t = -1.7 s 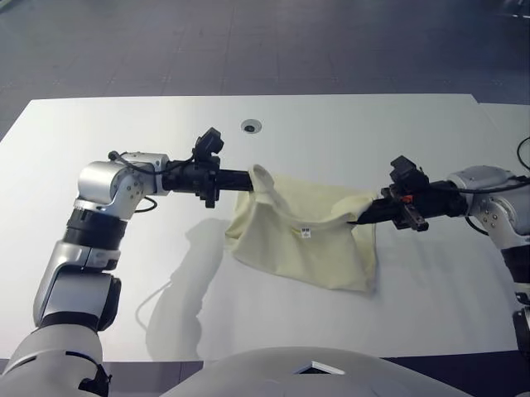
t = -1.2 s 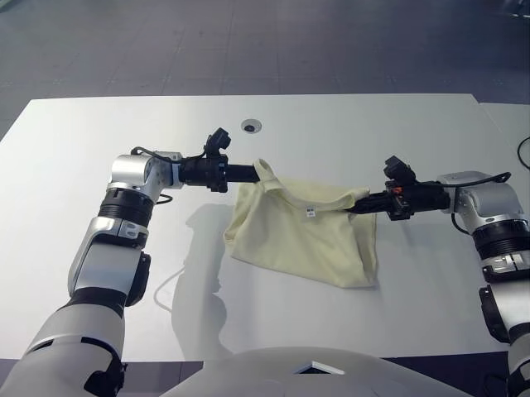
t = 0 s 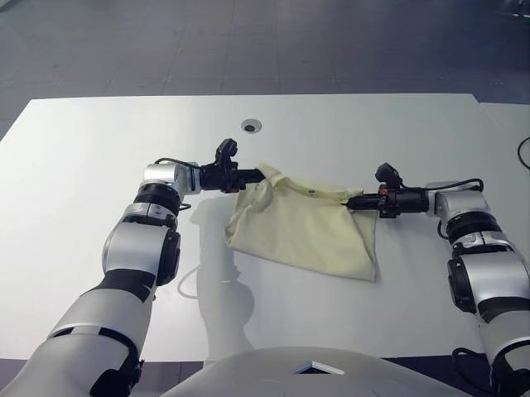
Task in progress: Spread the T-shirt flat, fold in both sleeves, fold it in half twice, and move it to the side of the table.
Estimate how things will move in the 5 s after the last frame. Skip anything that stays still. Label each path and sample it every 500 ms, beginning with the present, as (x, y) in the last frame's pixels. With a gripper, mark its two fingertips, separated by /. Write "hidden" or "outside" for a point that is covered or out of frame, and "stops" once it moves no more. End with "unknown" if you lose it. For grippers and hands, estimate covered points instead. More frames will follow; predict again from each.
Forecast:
pale yellow T-shirt: (303, 225) (303, 223) (304, 221) (297, 222) (286, 226) (276, 223) (274, 222) (270, 220) (266, 218) stops
left gripper: (272, 174)/(272, 177) (265, 172)/(273, 186) (258, 170)/(274, 196) (251, 163)/(264, 197) (245, 152)/(247, 192) (263, 121)/(257, 165) (240, 141)/(237, 184) (244, 135)/(237, 177) (250, 152)/(243, 193) (245, 198)/(244, 236) (240, 244)/(244, 279)
right gripper: (341, 201)/(341, 204) (346, 182)/(338, 196) (351, 163)/(334, 187) (343, 168)/(329, 202) (326, 190)/(323, 233) (327, 151)/(316, 197) (336, 173)/(326, 215) (324, 183)/(318, 228) (323, 193)/(318, 241) (334, 214)/(329, 265) (345, 236)/(341, 288)

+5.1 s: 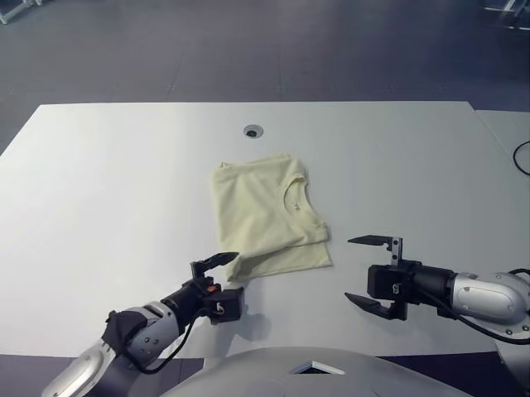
pale yellow T-shirt: (266, 218) (266, 216) (265, 214) (265, 212) (269, 217) (272, 238) (270, 255) (272, 252) (273, 252) (273, 252) (278, 250)
left gripper: (239, 253)/(244, 288) (239, 253)/(244, 277) (239, 253)/(244, 267) (240, 252)/(243, 260) (239, 257)/(241, 262) (232, 277)/(233, 281) (229, 297)/(229, 301) (233, 297)/(233, 301) (233, 296)/(233, 300) (234, 297)/(234, 301) (240, 295)/(240, 300)
right gripper: (347, 241)/(344, 293) (332, 232)/(333, 276) (316, 224)/(321, 259) (309, 228)/(315, 249) (310, 247)/(315, 254) (317, 273)/(320, 281) (323, 286)/(326, 306) (327, 270)/(334, 304) (318, 260)/(328, 301) (309, 264)/(318, 297) (311, 273)/(319, 291)

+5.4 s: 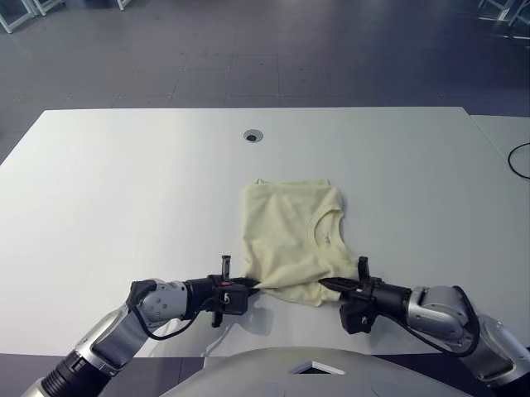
pale yellow T-shirt: (295, 240) (286, 242) (276, 249) (278, 250) (284, 249) (286, 256) (285, 262) (297, 252) (293, 250) (292, 248) (293, 244)
left gripper: (260, 282)/(260, 287) (241, 280)/(241, 285) (229, 286)/(229, 292) (234, 289)/(234, 295) (247, 289)/(247, 295) (228, 290)/(227, 296) (225, 263)/(224, 272) (265, 223)/(263, 227) (262, 212)/(261, 215) (263, 201)/(262, 205) (262, 169)/(266, 177)
right gripper: (318, 281)/(321, 285) (325, 278)/(328, 289) (312, 268)/(318, 293) (312, 281)/(316, 290) (316, 283)/(320, 287) (323, 294)/(326, 301) (332, 285)/(333, 295) (341, 256)/(341, 263) (337, 239)/(337, 244) (334, 234)/(334, 239) (334, 211)/(331, 217)

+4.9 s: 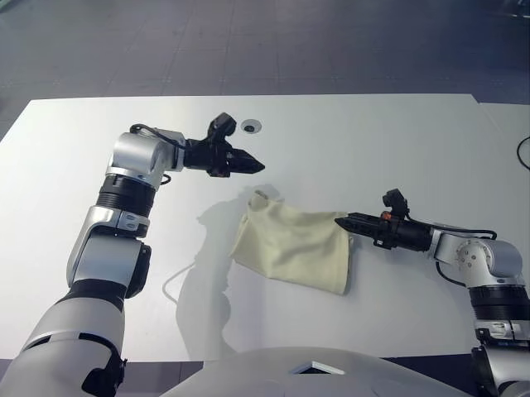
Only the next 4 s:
pale yellow T-shirt: (293, 244) (294, 244) (294, 244) (295, 242) (297, 241) (299, 240) (312, 234) (395, 186) (395, 181)
left gripper: (265, 166)/(264, 168) (251, 182)/(275, 213) (270, 220)/(283, 263) (258, 225)/(270, 266) (246, 200)/(263, 236) (234, 169)/(258, 197) (223, 141)/(253, 164) (175, 136)/(226, 145) (132, 126)/(194, 124)
right gripper: (335, 219)/(335, 222) (330, 179)/(313, 199) (296, 222)/(288, 246) (305, 219)/(291, 244) (305, 218)/(290, 247) (302, 217)/(289, 250) (312, 212)/(296, 246) (419, 174)/(373, 179) (433, 122)/(373, 123)

